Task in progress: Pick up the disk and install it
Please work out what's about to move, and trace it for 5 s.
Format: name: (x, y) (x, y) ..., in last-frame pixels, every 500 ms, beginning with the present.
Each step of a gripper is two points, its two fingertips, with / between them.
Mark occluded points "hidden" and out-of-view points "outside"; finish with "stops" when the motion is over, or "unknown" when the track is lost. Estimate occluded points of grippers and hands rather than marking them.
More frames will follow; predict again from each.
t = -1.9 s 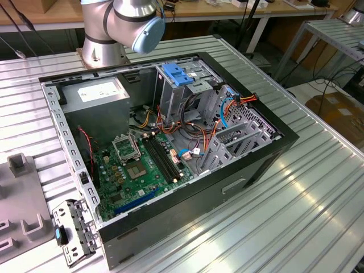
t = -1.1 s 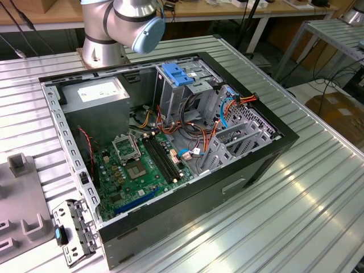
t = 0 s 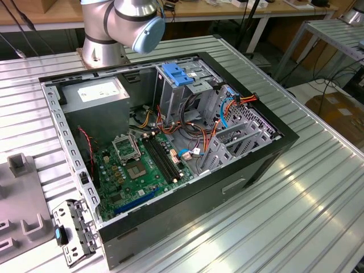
hard disk in blue caddy: hidden hidden hidden hidden hidden hidden hidden hidden hidden (3, 95) (8, 81)

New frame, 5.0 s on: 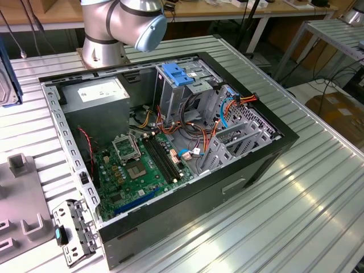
hard disk in blue caddy: (8, 81) (10, 73) (11, 69) (12, 68) (12, 68) (12, 68) (13, 69) (17, 64) (22, 59) (26, 57) (30, 56)

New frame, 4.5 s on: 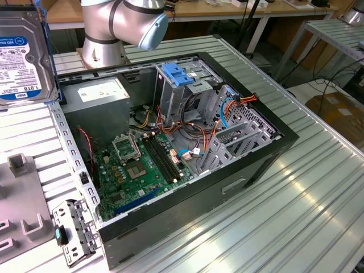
hard disk in blue caddy: (26, 57) (30, 56) (34, 55) (38, 55) (42, 54) (46, 53) (52, 52) (57, 51) (61, 53) (67, 55) (81, 54)
gripper: outside outside outside outside/(1, 46) (5, 34)/(7, 45) (14, 34)/(16, 44) (21, 33)/(24, 43) (30, 32)/(33, 43) (35, 34)/(38, 44) (39, 36)/(43, 47) (57, 35)/(61, 46)

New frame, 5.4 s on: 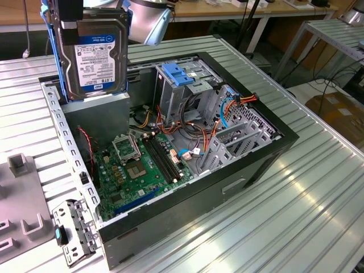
hard disk in blue caddy: (90, 53) (91, 53) (91, 53) (92, 53) (101, 52) (115, 50) (121, 50) (127, 49) (129, 49) stops
gripper: (67, 35)/(72, 44) (68, 34)/(73, 44) (69, 34)/(73, 44) (69, 34)/(74, 44) (80, 33)/(85, 43) (96, 32)/(101, 41) (107, 31)/(113, 40) (109, 31)/(115, 40) (109, 31)/(115, 40) stops

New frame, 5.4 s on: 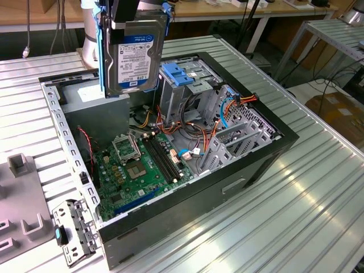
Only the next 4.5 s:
hard disk in blue caddy: (131, 52) (133, 54) (134, 56) (136, 58) (137, 60) (140, 63) (142, 66) (145, 70) (150, 76) (152, 80)
gripper: (111, 34)/(117, 43) (112, 35)/(118, 44) (114, 37)/(120, 47) (116, 40)/(122, 49) (117, 42)/(124, 52) (119, 44)/(126, 54) (121, 47)/(128, 57) (125, 51)/(132, 62) (127, 55)/(135, 66) (137, 66)/(145, 78)

